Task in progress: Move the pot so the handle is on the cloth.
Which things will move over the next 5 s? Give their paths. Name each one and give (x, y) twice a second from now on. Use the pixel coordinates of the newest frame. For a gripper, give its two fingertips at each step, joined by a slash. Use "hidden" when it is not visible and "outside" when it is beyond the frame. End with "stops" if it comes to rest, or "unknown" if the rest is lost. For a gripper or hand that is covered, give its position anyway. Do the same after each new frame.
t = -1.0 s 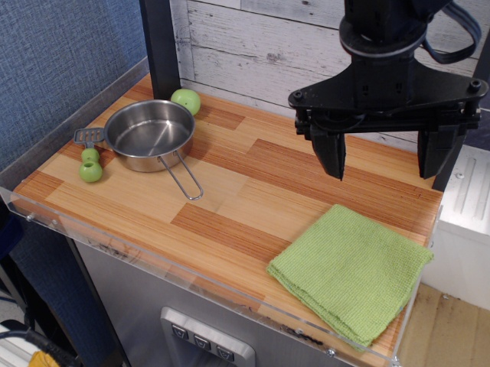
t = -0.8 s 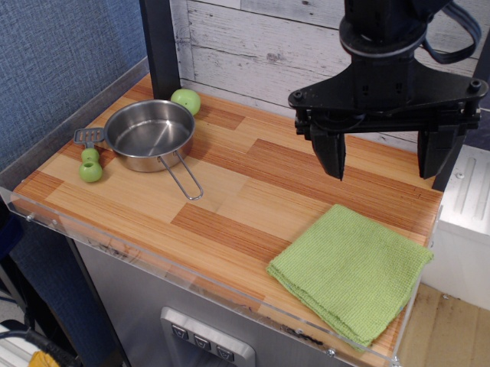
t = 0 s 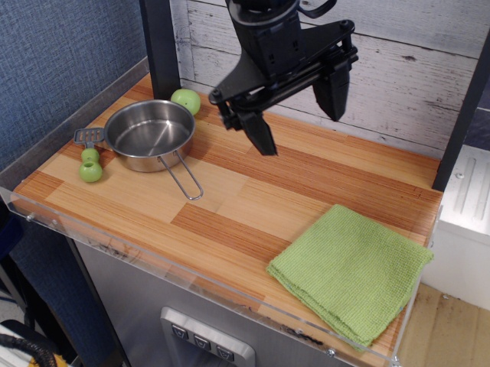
steel pot with wire handle: (151, 138) (151, 138) (151, 138) (151, 138) (151, 138) (151, 138) (151, 138) (153, 140) (155, 143) (169, 145) (215, 142)
black robot gripper: (272, 155)/(337, 121) (247, 158)/(300, 124) (225, 142)/(270, 113) (206, 136)/(251, 112) (186, 130)/(233, 110) (176, 132)/(223, 116) (171, 138)/(219, 127) (182, 143)/(213, 137) (193, 147)/(207, 148) (205, 145)/(218, 146) (251, 139)/(263, 140)

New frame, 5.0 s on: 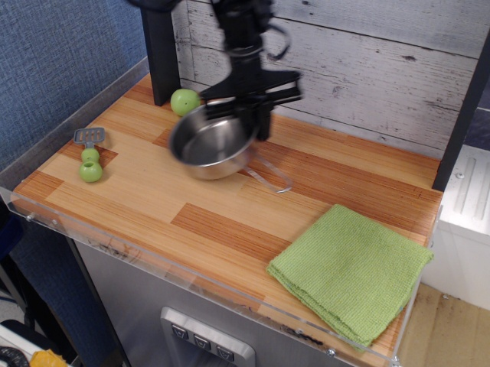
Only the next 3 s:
steel pot with wire handle: (215, 142) (286, 127) (321, 156) (322, 170) (301, 175) (292, 178) (291, 178)
black robot gripper: (251, 139)/(263, 140) (324, 125)/(337, 125) (359, 159)/(374, 160) (358, 179)/(378, 180) (332, 189)/(359, 188) (314, 195)/(361, 192) (315, 172)/(374, 166)

